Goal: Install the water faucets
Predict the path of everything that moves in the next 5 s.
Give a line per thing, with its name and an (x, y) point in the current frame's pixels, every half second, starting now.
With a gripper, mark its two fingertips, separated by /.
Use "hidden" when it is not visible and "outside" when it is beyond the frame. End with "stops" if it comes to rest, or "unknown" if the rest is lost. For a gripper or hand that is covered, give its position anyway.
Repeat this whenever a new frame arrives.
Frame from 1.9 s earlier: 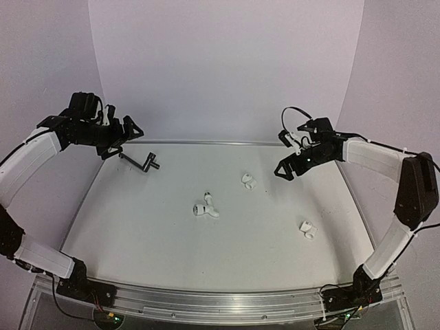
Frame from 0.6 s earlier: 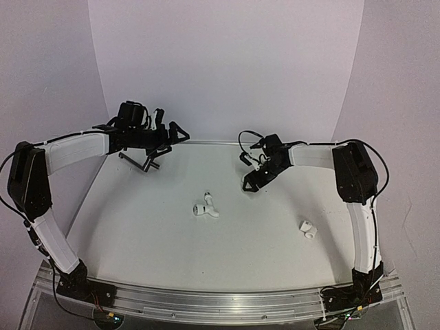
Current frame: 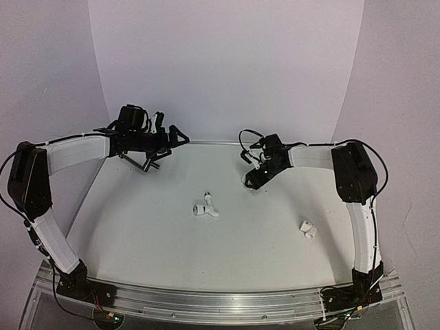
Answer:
white pipe elbow fitting: (249, 181) (249, 182) (259, 182) (282, 199) (256, 154) (231, 149) (221, 156) (218, 158) (217, 156) (212, 122) (212, 107)
left gripper: (190, 141)/(172, 152) (190, 141)/(172, 152) (190, 142)/(172, 154) (191, 144)/(174, 155) (206, 148)/(199, 161) (217, 149)/(215, 161) (219, 152)/(215, 164) (219, 153)/(214, 164) (219, 147)/(214, 160) (213, 112)/(210, 129) (211, 97)/(208, 116)
right gripper: (245, 184)/(254, 189) (246, 187)/(253, 190) (258, 190)/(256, 179) (284, 206)/(278, 196) (256, 163)/(259, 153) (229, 158)/(236, 149) (217, 167)/(224, 157) (215, 170)/(223, 160) (218, 149)/(227, 126) (214, 128)/(223, 104) (204, 117)/(212, 93)

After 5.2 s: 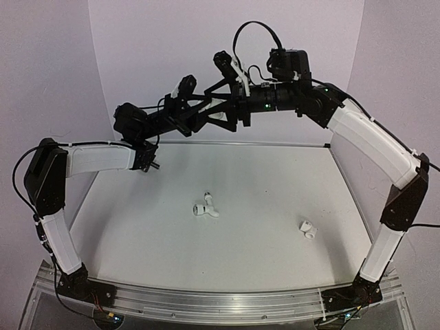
white pipe elbow fitting: (213, 109) (213, 109) (216, 116) (252, 141) (270, 194) (270, 212) (268, 209) stops
left gripper: (212, 98)/(208, 118) (212, 99)/(208, 119) (211, 102)/(208, 124) (195, 111)/(190, 126) (189, 138)/(180, 145) (196, 161)/(179, 168) (201, 172)/(178, 182) (208, 186)/(185, 194) (212, 191)/(190, 197) (213, 198)/(193, 202) (215, 203)/(198, 204)
right gripper: (198, 115)/(204, 93) (199, 117)/(205, 100) (204, 124)/(211, 106) (243, 148)/(249, 134) (263, 200)/(262, 191) (265, 219)/(262, 210) (261, 216)/(258, 207) (250, 195)/(262, 197) (247, 184)/(264, 188) (250, 184)/(268, 188) (251, 183)/(269, 187)

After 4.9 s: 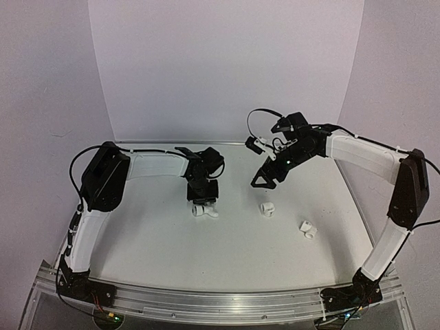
white plastic faucet: (206, 208) (207, 208) (212, 205) (223, 192) (230, 197) (230, 197) (230, 198) (232, 190) (231, 125) (223, 103) (209, 103)
left gripper: (215, 201)/(196, 204) (217, 204)/(206, 204) (224, 202)/(215, 202) (236, 188)/(229, 192) (245, 195)/(238, 199) (245, 195)/(239, 199) (247, 196)/(239, 200) (252, 195)/(241, 195) (217, 132)/(208, 131) (218, 121)/(212, 118) (215, 114)/(210, 113)
right gripper: (251, 184)/(269, 188) (253, 178)/(271, 182) (255, 174)/(273, 177) (248, 174)/(260, 175) (244, 179)/(255, 180) (244, 186)/(249, 189) (242, 189)/(247, 190) (241, 181)/(245, 183) (247, 118)/(250, 122) (241, 98)/(243, 105) (229, 97)/(231, 104)

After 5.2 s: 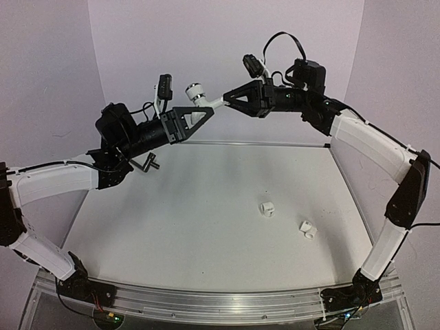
white pipe elbow fitting: (267, 209) (267, 209) (267, 209) (267, 209) (267, 209) (267, 209) (267, 209) (267, 209) (266, 193) (269, 130) (269, 142)
white plastic faucet: (202, 102) (198, 106) (198, 112) (194, 131) (192, 143) (185, 139) (181, 136) (180, 136) (181, 141) (182, 142) (179, 128)
left gripper: (214, 111)/(209, 110) (213, 108)/(209, 110) (212, 114)/(208, 116) (207, 134)/(203, 135) (203, 146)/(200, 147) (197, 142)/(194, 144) (192, 139)/(190, 141) (192, 140)/(190, 142) (192, 144)/(189, 145) (192, 146)/(190, 149) (187, 132)/(189, 140)
right gripper: (223, 97)/(225, 104) (219, 102)/(222, 109) (221, 104)/(224, 114) (248, 145)/(255, 150) (262, 188)/(271, 186) (265, 207)/(268, 199) (267, 212)/(266, 202) (268, 217)/(263, 206) (265, 200)/(262, 189) (264, 136)/(264, 125) (262, 149)/(262, 130)

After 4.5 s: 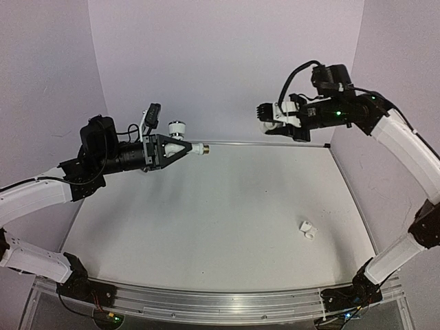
white pipe elbow fitting: (269, 126) (269, 143) (262, 149) (257, 154) (255, 158) (253, 160) (250, 156) (248, 152) (249, 159) (250, 161) (253, 160)
white plastic faucet: (182, 142) (178, 127) (194, 139) (205, 146) (208, 146) (206, 144) (203, 139) (201, 138) (203, 145) (204, 146) (207, 146)
left gripper: (192, 146)/(190, 149) (187, 131)/(188, 139) (202, 142)/(204, 151) (212, 149)/(213, 158) (216, 149)/(215, 159) (215, 146)/(214, 157) (213, 140)/(212, 151) (211, 141)/(211, 152) (213, 149)/(213, 158) (213, 150)/(213, 160) (216, 151)/(217, 159)
right gripper: (265, 133)/(265, 122) (261, 150)/(261, 131) (253, 156)/(254, 140) (248, 161)/(250, 147) (246, 165)/(248, 151) (243, 167)/(245, 154) (240, 163)/(243, 149) (238, 160)/(241, 146) (239, 166)/(241, 152) (240, 168)/(242, 154) (243, 168)/(246, 153)

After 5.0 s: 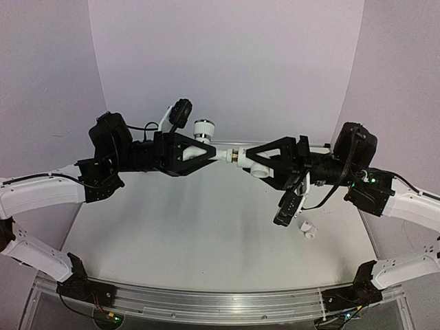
white pipe elbow fitting: (253, 160) (256, 159) (258, 156) (249, 149) (239, 150) (229, 157) (228, 157) (232, 151) (236, 146) (240, 153) (243, 157)
white plastic faucet: (207, 146) (207, 144) (207, 142) (197, 143) (187, 148) (187, 147) (192, 143) (194, 140) (196, 137) (201, 142) (202, 146)
left gripper: (216, 151)/(217, 159) (217, 151)/(217, 158) (217, 153)/(217, 152) (209, 159)/(210, 149) (200, 165)/(201, 151) (199, 162)/(197, 151) (201, 153)/(199, 149) (203, 146)/(201, 149) (206, 138)/(203, 150) (210, 144)/(207, 155) (211, 150)/(210, 159)
right gripper: (243, 168)/(246, 153) (245, 168)/(248, 147) (246, 167)/(250, 142) (239, 159)/(240, 139) (228, 154)/(231, 144) (229, 136)/(233, 137) (234, 132)/(239, 129) (236, 150)/(240, 132) (239, 168)/(241, 135) (235, 164)/(232, 140) (237, 167)/(232, 143)

